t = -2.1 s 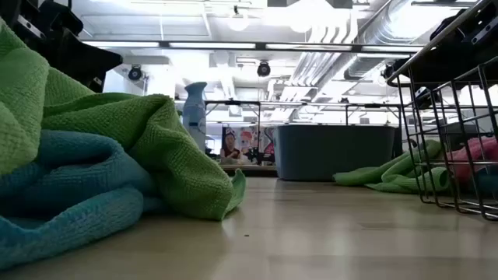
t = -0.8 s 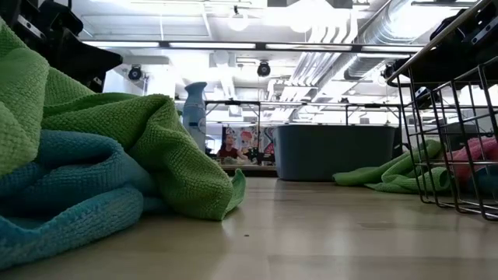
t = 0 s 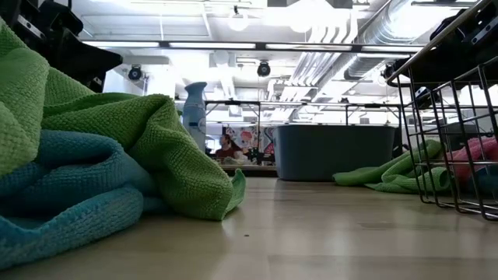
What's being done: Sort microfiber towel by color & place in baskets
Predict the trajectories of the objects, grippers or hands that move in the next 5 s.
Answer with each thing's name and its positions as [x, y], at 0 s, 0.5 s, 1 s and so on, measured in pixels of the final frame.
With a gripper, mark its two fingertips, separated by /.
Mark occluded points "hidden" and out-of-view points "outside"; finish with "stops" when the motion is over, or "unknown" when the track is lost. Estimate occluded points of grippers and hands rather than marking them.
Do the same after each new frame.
robot's right gripper: [394, 68]/[394, 68] [394, 68]/[394, 68] [394, 68]/[394, 68] [394, 68]/[394, 68] [394, 68]/[394, 68] [394, 68]/[394, 68] [394, 68]/[394, 68] [394, 68]/[394, 68] [398, 14]/[398, 14] outside [365, 23]/[369, 29]

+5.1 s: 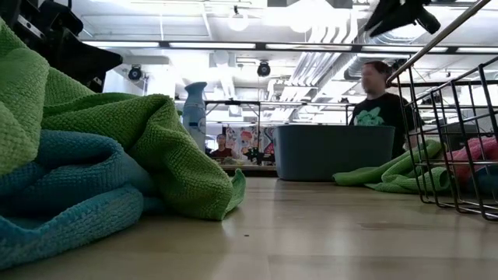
green microfiber towel: [398, 172] [398, 172] [398, 172] [398, 172] [398, 172] [400, 172] [402, 173] [395, 170] [357, 150] [316, 104] [308, 44]
robot's right gripper: [365, 35]/[370, 39] [366, 75]/[371, 77] [384, 96]/[400, 103] [383, 126]/[404, 133] [377, 153]/[400, 157] [379, 175]/[400, 175] [385, 184]/[400, 183] [385, 180]/[386, 180] [347, 141]/[347, 142] [320, 113]/[320, 113] [307, 15]/[307, 15]

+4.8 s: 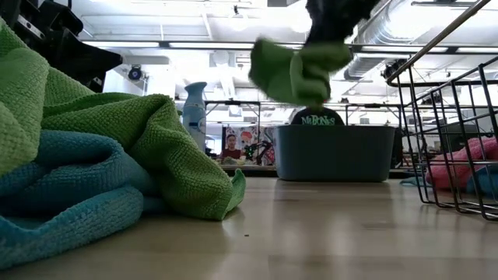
green microfiber towel: [300, 70] [321, 6] [370, 3] hidden hidden hidden hidden [496, 103] [491, 127] [487, 143] [487, 143]
robot's right gripper: [301, 55]/[301, 55] outside outside outside outside outside outside outside outside outside outside

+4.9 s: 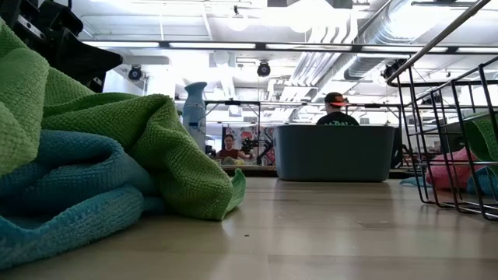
robot's left gripper: [121, 60]/[121, 60] [121, 60]/[121, 60] [121, 60]/[121, 60] [121, 60]/[121, 60] [121, 60]/[121, 60] [121, 60]/[121, 60] [122, 54]/[122, 54] [125, 17]/[125, 17] [138, 3]/outside [157, 6]/outside outside
robot's right gripper: outside outside outside outside outside [340, 14]/[340, 14] [341, 1]/[341, 1] stops

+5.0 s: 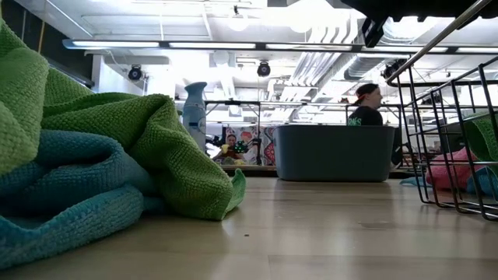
green microfiber towel: [101, 131] [101, 131] [101, 131] [101, 131] [104, 136] [104, 133] [107, 103] [179, 66] [269, 22] [314, 4] [387, 5]
robot's left gripper: outside outside [123, 16]/outside [120, 92]/[89, 71] [98, 130]/[64, 119] [52, 135]/[48, 134] [102, 57]/[102, 57] outside outside outside outside
robot's right gripper: outside [344, 1]/[344, 1] outside outside outside outside outside outside outside outside outside

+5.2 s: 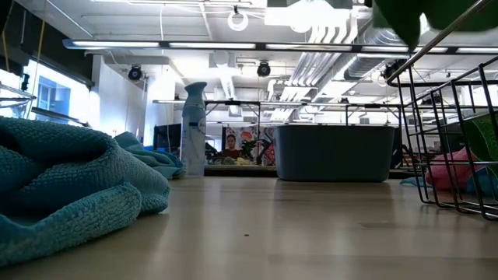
green microfiber towel: [487, 143] [487, 143] [487, 145] [487, 149] [488, 154] hidden hidden hidden hidden hidden hidden
green microfiber towel: [432, 6] [454, 7] [479, 21] [473, 37] [471, 87] [475, 128] stops
robot's left gripper: outside outside outside outside outside outside [339, 10]/outside [257, 4]/outside outside outside outside
robot's right gripper: outside outside outside outside outside outside outside outside outside [407, 5]/[407, 5] outside

